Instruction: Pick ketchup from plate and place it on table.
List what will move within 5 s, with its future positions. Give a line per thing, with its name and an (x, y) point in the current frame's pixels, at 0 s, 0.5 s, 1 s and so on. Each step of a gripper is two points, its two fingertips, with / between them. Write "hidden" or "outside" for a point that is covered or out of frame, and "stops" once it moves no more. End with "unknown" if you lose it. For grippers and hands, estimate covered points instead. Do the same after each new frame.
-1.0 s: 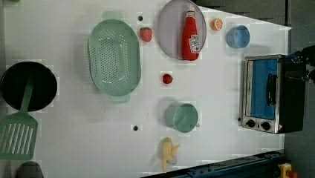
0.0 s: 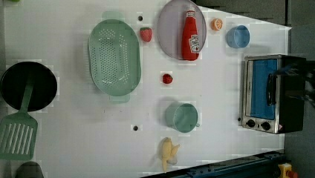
red ketchup bottle: (190, 36) (190, 36) (190, 36) (190, 36) (190, 36) (190, 36) (190, 35) (226, 39) (264, 43) (261, 71) (235, 95)
black robot gripper: (275, 73)/(285, 94) (226, 64)/(240, 81) (199, 60)/(215, 69) (191, 50)/(206, 55) (186, 43)/(201, 46) (184, 40)/(198, 43) (181, 38)/(195, 39) (214, 40)/(229, 41) (250, 43)/(265, 45) (248, 71)/(264, 73) (224, 95)/(239, 96)

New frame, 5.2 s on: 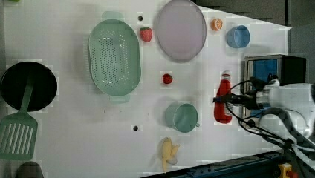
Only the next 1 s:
red ketchup bottle: (223, 99) (208, 104) (206, 103)
black robot gripper: (213, 100)/(228, 100) (203, 97)/(218, 102) (229, 87)/(244, 97)

